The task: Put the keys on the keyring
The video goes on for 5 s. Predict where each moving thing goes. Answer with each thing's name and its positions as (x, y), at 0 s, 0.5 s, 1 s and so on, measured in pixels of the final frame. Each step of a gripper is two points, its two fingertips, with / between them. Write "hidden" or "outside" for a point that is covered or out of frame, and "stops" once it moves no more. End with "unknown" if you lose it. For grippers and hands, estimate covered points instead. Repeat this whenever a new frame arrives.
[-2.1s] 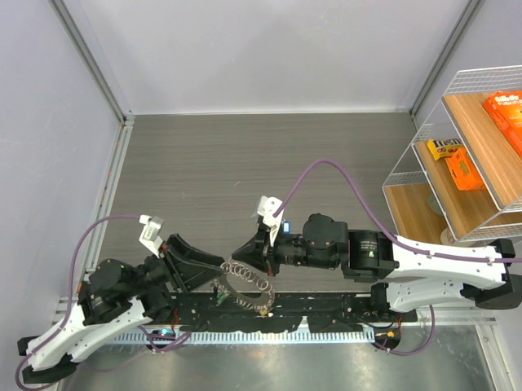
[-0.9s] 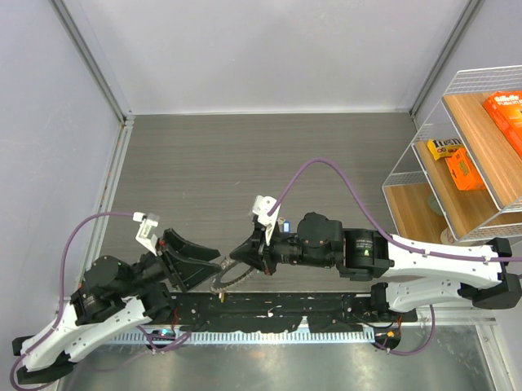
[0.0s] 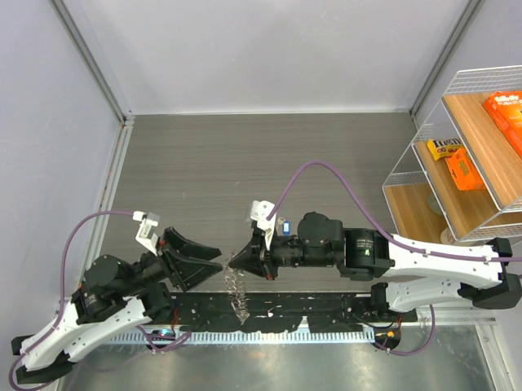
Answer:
large metal keyring disc: (237, 289) (237, 286) (232, 284) (237, 285) (238, 280) (232, 282) (228, 288) (224, 296) (227, 289) (233, 287) (233, 285)
key with yellow tag: hidden hidden (226, 308) hidden hidden (249, 314) hidden hidden hidden hidden hidden
key with green tag: hidden hidden hidden hidden hidden (233, 275) (236, 274) (239, 273) (241, 263) (253, 269) (249, 267)
robot's left gripper: (222, 251)/(223, 263) (225, 257)/(225, 267) (224, 258)/(223, 268) (229, 260)/(229, 264) (227, 263)/(227, 263) (223, 261)/(223, 261) (224, 263)/(224, 263) (223, 281)/(223, 281) (225, 282)/(225, 282) (229, 278)/(229, 278) (228, 275)/(228, 275)
robot's right gripper: (230, 263)/(230, 263) (228, 262)/(228, 262) (228, 261)/(228, 261) (228, 261)/(228, 261) (228, 260)/(228, 260) (238, 263)/(238, 263) (248, 268)/(253, 253) (269, 253)/(283, 240) (282, 244)/(299, 236) (287, 229)/(301, 226) (276, 219)/(286, 215)

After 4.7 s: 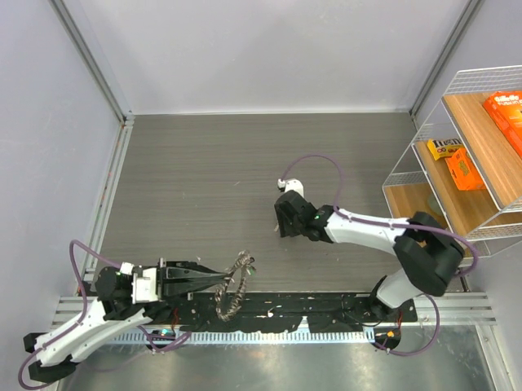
large metal keyring disc: (233, 286) (233, 285) (233, 285) (233, 284) (232, 283) (231, 280) (230, 275) (230, 270) (230, 265) stops
key with blue tag: (285, 226) (285, 226) (285, 226) (285, 226) (284, 227) (280, 236) (275, 246) (264, 257) (247, 267) (236, 267) (234, 264)
robot's left gripper: (227, 277)/(227, 277) (228, 275)/(228, 275) (228, 275)/(228, 275) (228, 275)/(228, 275) (228, 274)/(228, 274) (228, 273)/(228, 273) (225, 266)/(225, 266) (225, 256)/(225, 256) (225, 250)/(225, 250) (221, 250)/(221, 250) (220, 254)/(220, 254)
robot's right gripper: (282, 227)/(293, 224) (278, 216)/(287, 212) (279, 218)/(287, 215) (280, 218)/(287, 215) (284, 218)/(286, 217) (289, 222)/(290, 222) (277, 229)/(277, 229) (265, 249)/(265, 248) (244, 262)/(244, 261) (231, 260)/(231, 259) (230, 254)/(231, 254)

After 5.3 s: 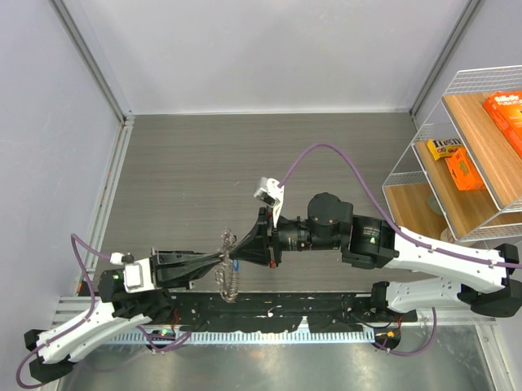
large metal keyring disc: (227, 266) (225, 265) (226, 266) (226, 273) (225, 282) (229, 282) (233, 279) (236, 280) (247, 287) (253, 297) (249, 297)
key with blue tag: (234, 263) (235, 266) (235, 266) (230, 262) (224, 259) (227, 260) (232, 262) (240, 268) (248, 276) (253, 284) (249, 283)
key with yellow tag: hidden hidden hidden hidden (228, 314) (235, 312) (243, 310) hidden hidden (274, 324) (271, 317)
robot's left gripper: (221, 255)/(221, 255) (220, 255)/(220, 255) (220, 255)/(220, 255) (217, 254)/(217, 254) (218, 248)/(219, 259) (217, 245)/(220, 260) (217, 246)/(218, 262) (214, 247)/(215, 264) (217, 248)/(218, 265) (218, 252)/(217, 272) (232, 266)/(228, 285)
robot's right gripper: (230, 253)/(230, 252) (228, 252)/(229, 252) (228, 252)/(228, 252) (221, 252)/(221, 252) (216, 250)/(216, 250) (216, 254)/(216, 254) (225, 252)/(226, 252) (234, 257)/(234, 256) (239, 267)/(239, 267) (243, 279)/(243, 278) (239, 281)/(239, 280)

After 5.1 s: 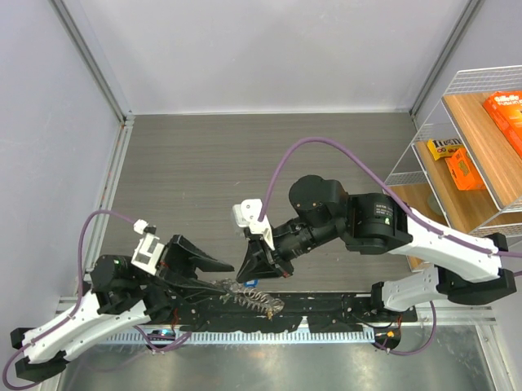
large metal keyring disc: (248, 296) (243, 296) (245, 291) (243, 293) (241, 292) (238, 284) (235, 279) (234, 281) (228, 284) (221, 287) (216, 286)
key with blue tag: (248, 283) (244, 281) (242, 279) (241, 278) (242, 273) (244, 264) hidden hidden hidden (214, 286) (213, 285)
key with green tag: hidden hidden hidden hidden (216, 302) (217, 301) (217, 298) (212, 300) (206, 303) (200, 305) (197, 305)
robot's left gripper: (233, 268)/(228, 288) (242, 271)/(236, 289) (245, 275)/(240, 290) (246, 281)/(245, 286) (244, 278)/(243, 282) (242, 271)/(241, 275) (238, 265)/(238, 269) (235, 269)/(235, 273) (228, 276)/(227, 280) (220, 276)/(219, 281) (219, 268)/(219, 272)
robot's right gripper: (238, 280)/(238, 279) (233, 278)/(233, 278) (232, 277)/(231, 276) (230, 276)/(230, 276) (234, 275)/(234, 274) (242, 280)/(241, 278) (249, 290)/(246, 280) (253, 265)/(252, 247) (275, 241)/(284, 231) (237, 262)/(250, 255) (205, 268)/(220, 261)

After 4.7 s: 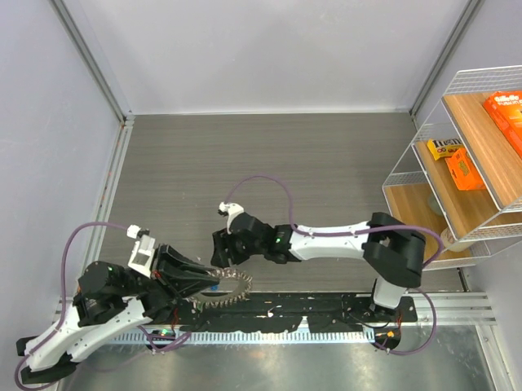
large metal keyring disc: (219, 288) (214, 283) (210, 279) (211, 279) (211, 279) (211, 279) (209, 281) (207, 282) stops
key with blue tag: (214, 286) (213, 284) (213, 283) (212, 287) (210, 292) (209, 298) hidden hidden hidden (214, 299) (211, 300)
robot's left gripper: (220, 272)/(220, 276) (216, 263)/(216, 267) (214, 260)/(214, 264) (213, 259)/(213, 263) (213, 259)/(213, 263) (213, 262)/(213, 266) (212, 261)/(212, 265) (211, 263)/(211, 267) stops
robot's right gripper: (213, 262)/(227, 255) (204, 272)/(219, 265) (203, 273)/(217, 266) (210, 270)/(216, 267) (225, 268)/(226, 268) (238, 279)/(250, 272) (225, 293)/(238, 288) (217, 295)/(230, 293) (217, 293)/(224, 293) (215, 291)/(225, 291) (212, 291)/(222, 291)

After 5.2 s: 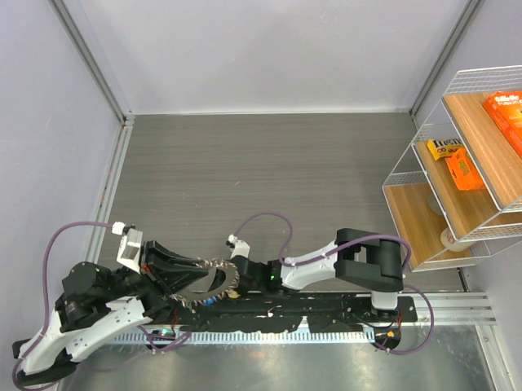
large metal keyring disc: (205, 283) (205, 283) (205, 282) (202, 280) (208, 279) (213, 278) stops
key with blue tag: (210, 301) (207, 304) (210, 302) (245, 275) (257, 256) (268, 242) (268, 242) hidden hidden hidden (273, 245)
robot's left gripper: (208, 264)/(209, 267) (208, 264)/(209, 268) (208, 263)/(209, 267) (208, 262)/(209, 265) (211, 261)/(211, 264) (218, 260)/(219, 263) stops
robot's right gripper: (210, 291)/(220, 290) (204, 292)/(213, 291) (213, 290)/(213, 289) (248, 264)/(248, 263) (266, 241)/(275, 240) (278, 234)/(292, 230) (262, 241)/(277, 235) (251, 246)/(270, 239) (252, 244)/(272, 237) (270, 242)/(270, 242) (274, 240)/(274, 239)

